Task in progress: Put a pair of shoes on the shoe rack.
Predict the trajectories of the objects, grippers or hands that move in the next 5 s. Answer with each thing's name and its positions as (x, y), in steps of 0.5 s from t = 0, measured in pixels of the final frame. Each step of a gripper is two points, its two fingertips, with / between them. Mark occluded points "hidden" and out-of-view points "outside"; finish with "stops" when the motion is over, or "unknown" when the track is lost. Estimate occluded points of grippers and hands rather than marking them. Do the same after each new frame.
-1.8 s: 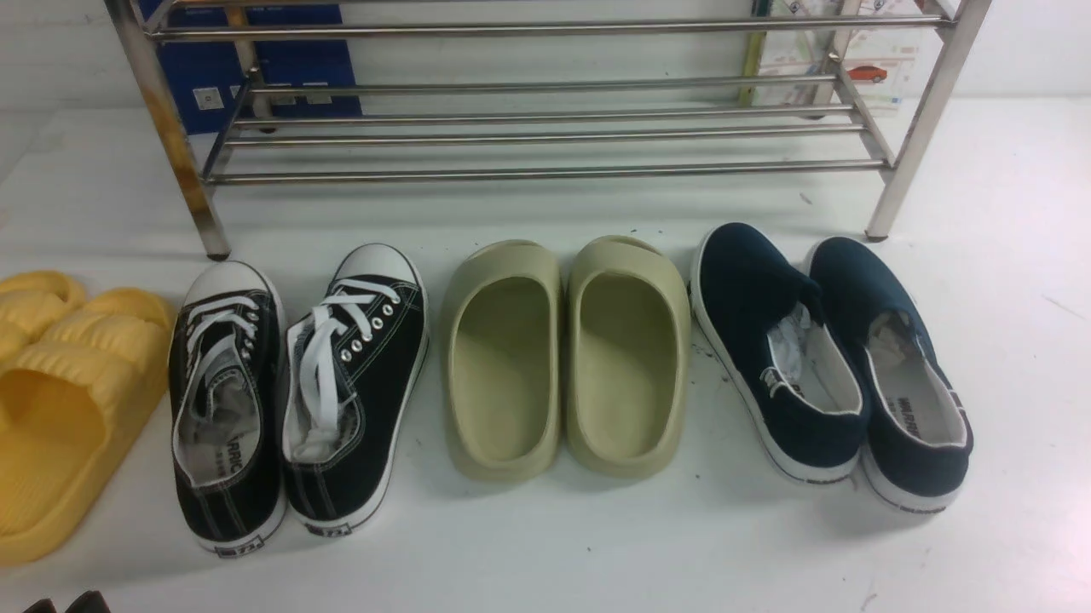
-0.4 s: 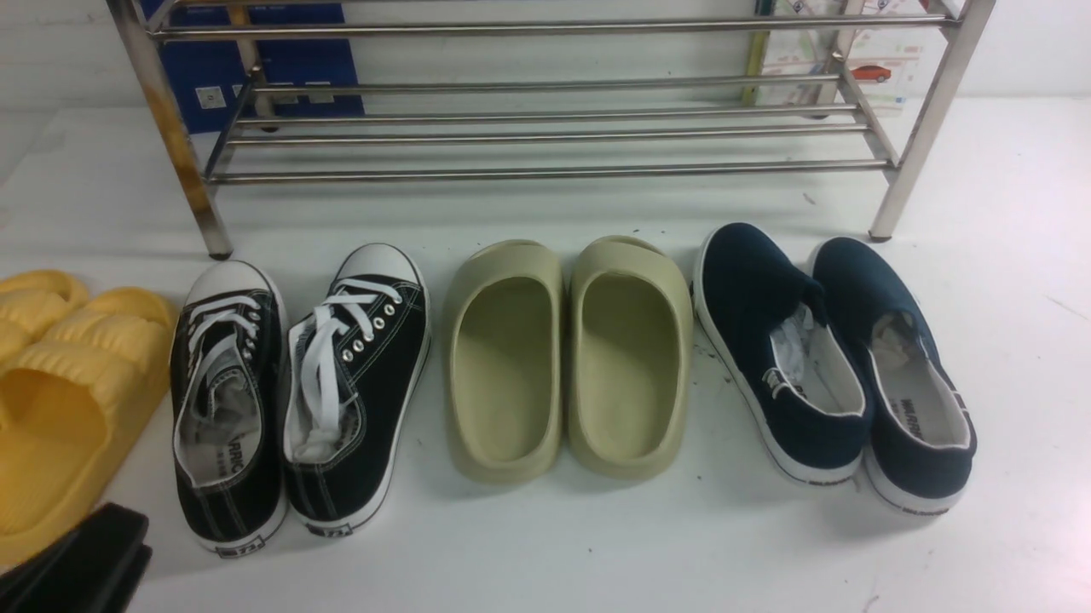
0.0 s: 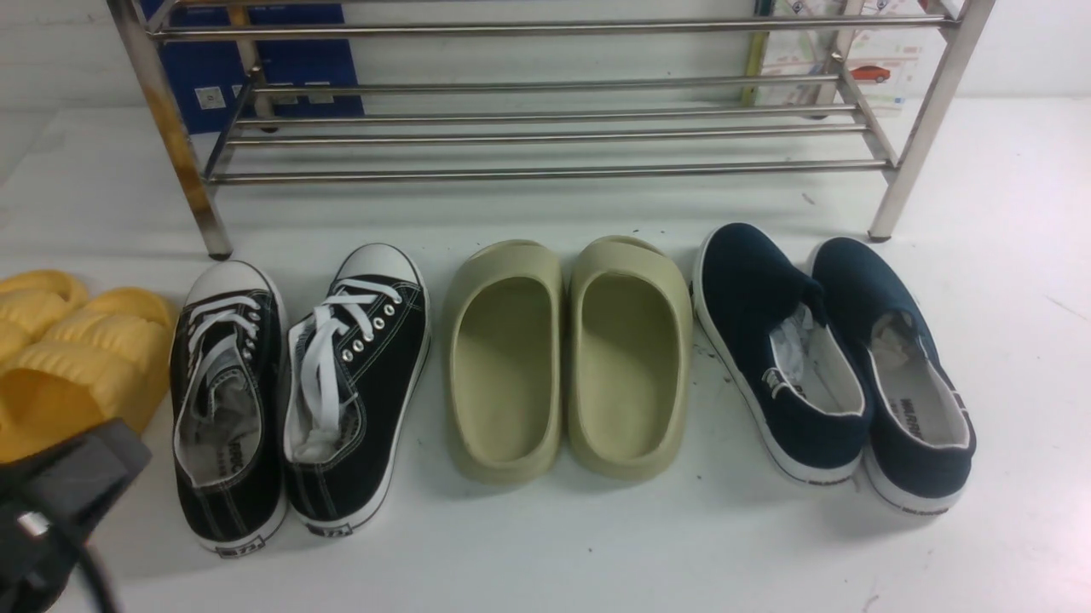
black lace-up sneaker: (228, 409) (228, 409) (228, 409) (218, 386) (208, 363) (198, 341) (267, 238) (294, 160) (305, 142) (313, 128) (312, 140)
robot's left gripper: (108, 445)/(119, 437) (46, 496)/(46, 496) (94, 450)/(95, 450) (153, 454)/(215, 440) (188, 466)/(188, 466) (120, 394)/(120, 394) (191, 245)/(191, 245) (247, 182)/(247, 182) (254, 170)/(254, 170) (251, 139)/(262, 138) (226, 154)/(268, 148)

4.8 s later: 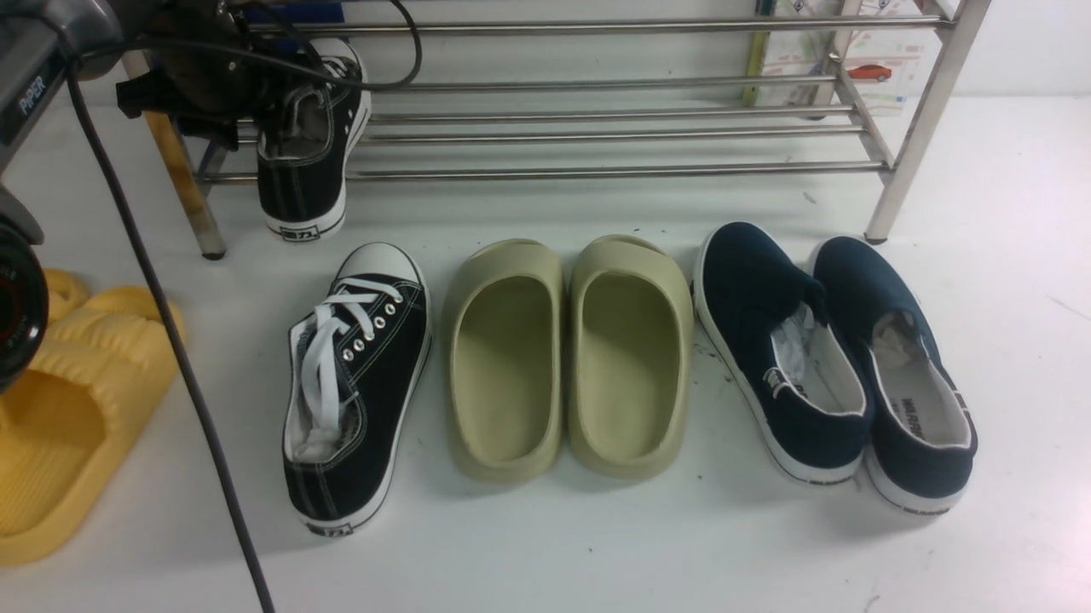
robot's left gripper: (235, 144)/(273, 138) (195, 139)/(232, 135) (195, 198)/(196, 198) (318, 312)/(318, 312) (322, 261)/(322, 261) (266, 196)/(266, 196) (306, 235)/(306, 235) (295, 201)/(295, 201) (277, 164)/(279, 164) (151, 138)/(155, 138) (108, 221)/(112, 220)

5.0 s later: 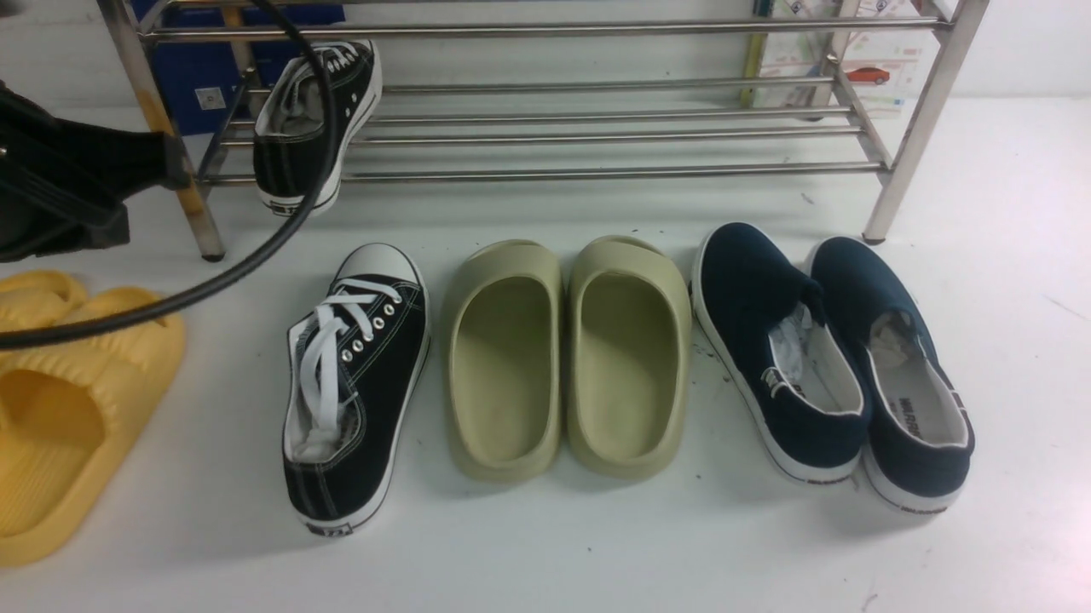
black lace-up sneaker: (355, 388) (355, 388) (355, 388) (355, 388) (355, 388) (351, 317) (345, 199) (383, 149) (414, 138) (388, 100) (394, 169)
robot's left gripper: (108, 221)/(112, 220) (84, 213)/(92, 212) (60, 376)/(72, 374) (234, 443)/(269, 443) (261, 447)/(309, 446) (264, 409)/(264, 409) (243, 273)/(243, 273) (302, 196)/(302, 196) (344, 213)/(344, 213) (283, 166)/(283, 166) (320, 244)/(320, 244)

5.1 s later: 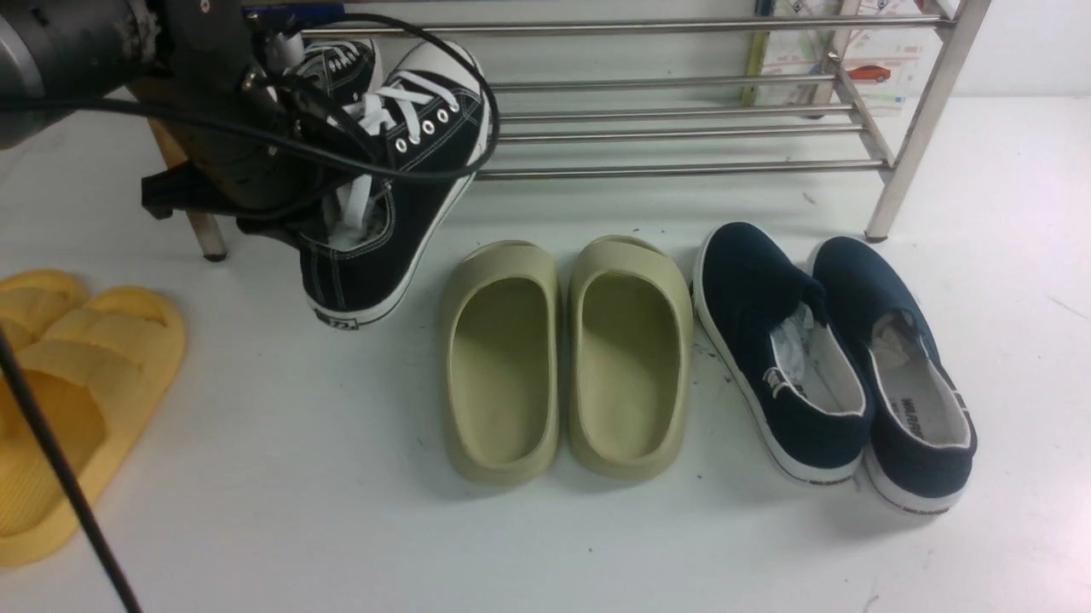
black lace-up sneaker: (395, 182) (405, 141) (415, 127) (424, 132) stops
robot's left gripper: (315, 234)/(315, 234) (351, 199)/(351, 199) (374, 166)/(375, 166) (368, 138)/(393, 130) (326, 120)/(358, 113) (421, 234)/(421, 234) (444, 199)/(444, 199) (406, 132)/(406, 132) (147, 179)/(147, 179) outside (0, 254)/(0, 254)

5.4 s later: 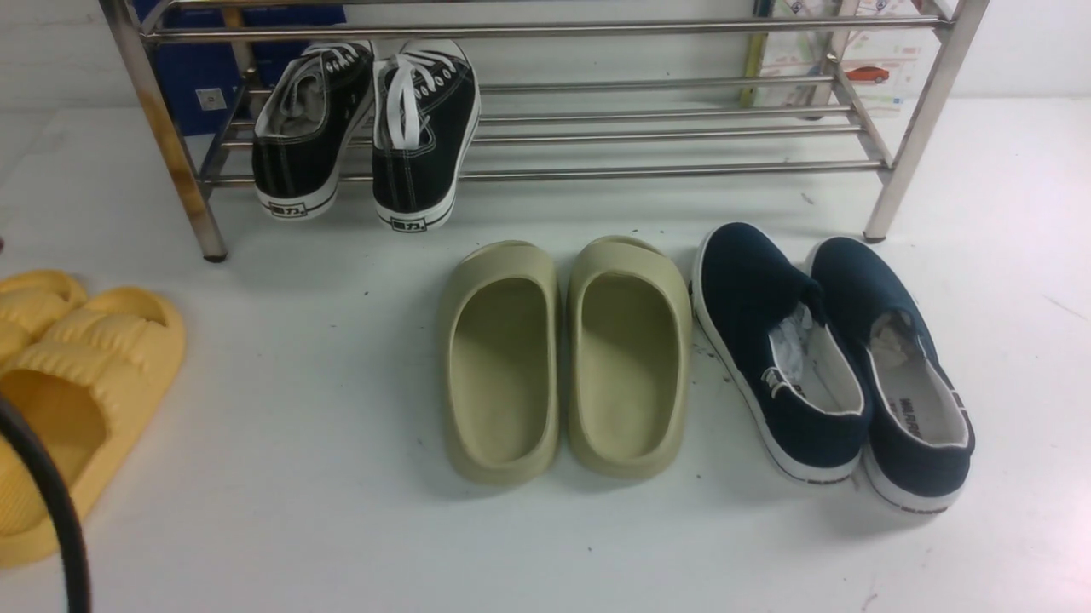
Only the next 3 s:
robot's left gripper: outside (32, 540)/(32, 539) outside outside stops

